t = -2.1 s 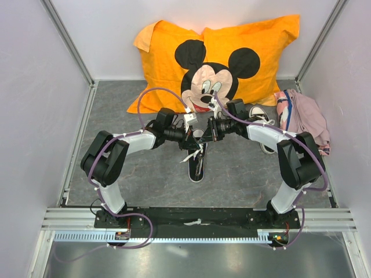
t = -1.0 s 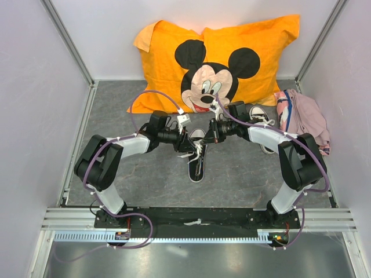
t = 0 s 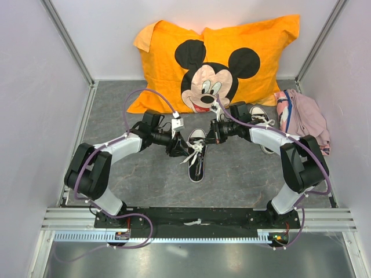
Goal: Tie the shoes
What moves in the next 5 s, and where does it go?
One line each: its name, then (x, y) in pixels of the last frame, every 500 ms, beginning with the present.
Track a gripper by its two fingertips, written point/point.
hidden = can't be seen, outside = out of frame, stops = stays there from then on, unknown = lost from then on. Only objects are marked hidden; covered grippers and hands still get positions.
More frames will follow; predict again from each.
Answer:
robot's left gripper: (189, 147)/(190, 154) (186, 136)/(187, 146) (194, 142)/(193, 151) (192, 146)/(192, 148) (189, 147)/(189, 147) (186, 146)/(186, 146) (185, 145)/(185, 145) (184, 145)/(184, 145) (183, 145)/(183, 145) (182, 140)/(181, 146) (191, 141)/(190, 148)
robot's right gripper: (202, 144)/(202, 144) (203, 144)/(203, 144) (203, 145)/(203, 145) (205, 146)/(205, 146) (209, 147)/(209, 147) (214, 147)/(214, 147) (214, 148)/(214, 148) (215, 149)/(215, 149) (217, 149)/(217, 149) (215, 150)/(215, 150) (212, 153)/(212, 153)

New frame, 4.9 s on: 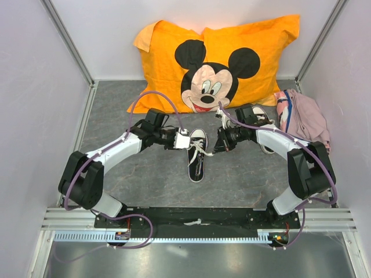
robot's left gripper: (188, 140)/(187, 147) (197, 144)/(195, 151) (198, 140)/(197, 146) (197, 144)/(197, 144) (193, 147)/(193, 147) (190, 151)/(190, 151) (186, 155)/(186, 155) (181, 158)/(181, 158) (178, 160)/(178, 160) (178, 155)/(177, 159) (179, 135)/(179, 140)
robot's right gripper: (212, 152)/(212, 152) (212, 153)/(212, 153) (211, 154)/(211, 154) (212, 156)/(213, 155) (213, 156)/(216, 154) (210, 149)/(213, 147) (204, 146)/(206, 142) (201, 147)/(202, 143) (201, 148)/(202, 145) stops

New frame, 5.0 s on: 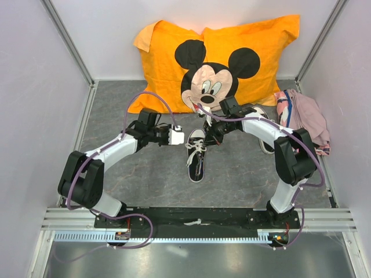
robot's left gripper: (180, 135)/(180, 140) (188, 141)/(187, 149) (196, 143)/(194, 150) (196, 145)/(196, 145) (193, 145)/(193, 145) (188, 146)/(188, 146) (188, 147)/(188, 147) (183, 149)/(183, 149) (187, 152)/(187, 152) (190, 148)/(190, 148) (190, 148)/(190, 148)
robot's right gripper: (203, 146)/(203, 146) (204, 146)/(204, 146) (203, 145)/(203, 145) (207, 145)/(207, 145) (212, 148)/(212, 148) (214, 148)/(214, 148) (215, 148)/(215, 148) (221, 150)/(221, 150) (211, 148)/(215, 143) (201, 149)/(203, 142) (203, 148)/(203, 148)

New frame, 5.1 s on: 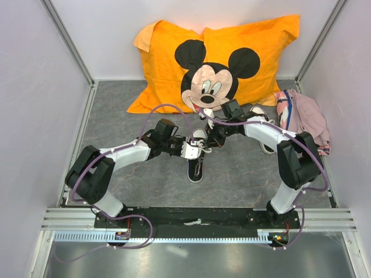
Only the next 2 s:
robot's left gripper: (190, 148)/(190, 148) (189, 150)/(189, 150) (191, 137)/(191, 151) (172, 109)/(184, 123) (151, 149)/(167, 154)
robot's right gripper: (205, 147)/(205, 147) (209, 150)/(209, 150) (203, 145)/(207, 137) (214, 124)/(226, 116) (222, 158)/(236, 156)

